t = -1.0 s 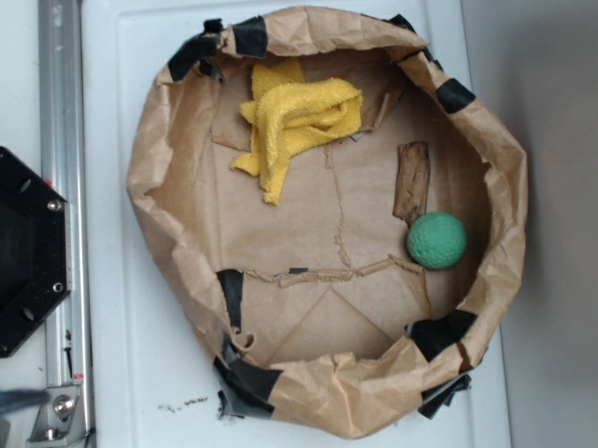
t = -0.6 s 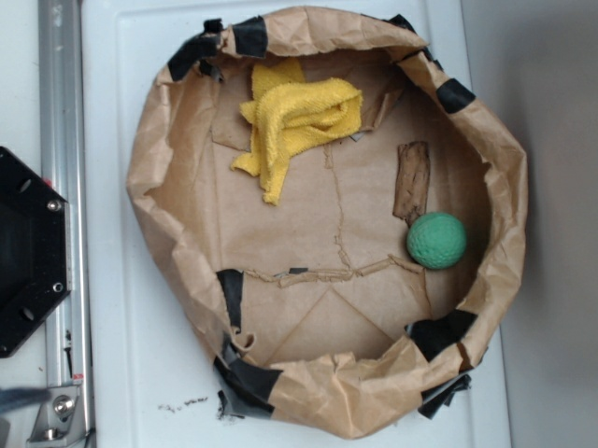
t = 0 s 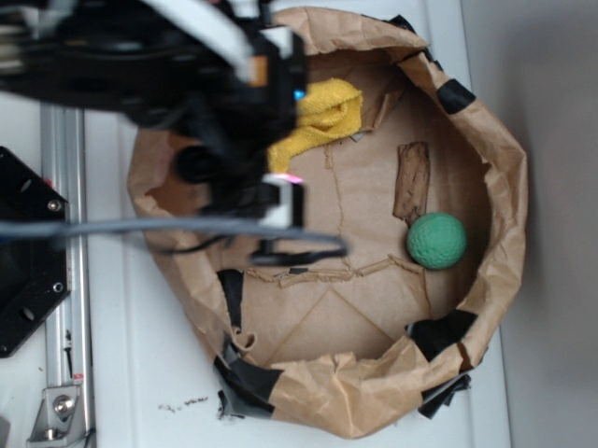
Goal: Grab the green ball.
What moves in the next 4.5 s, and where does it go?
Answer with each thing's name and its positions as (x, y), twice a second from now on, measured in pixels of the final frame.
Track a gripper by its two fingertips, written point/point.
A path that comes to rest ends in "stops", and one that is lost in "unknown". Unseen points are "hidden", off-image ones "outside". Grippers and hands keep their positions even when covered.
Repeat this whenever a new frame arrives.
green ball: (436, 241) (436, 241) hidden hidden hidden (424, 237) (424, 237) hidden hidden hidden
robot's right gripper: (303, 112)/(293, 219) (414, 160)/(404, 248) (433, 253)/(413, 341) (464, 267)/(447, 331) (414, 271)/(406, 303) (373, 243)/(366, 283) (420, 224)/(392, 299) (463, 252)/(427, 327) (454, 259)/(426, 315) (437, 262)/(415, 305)

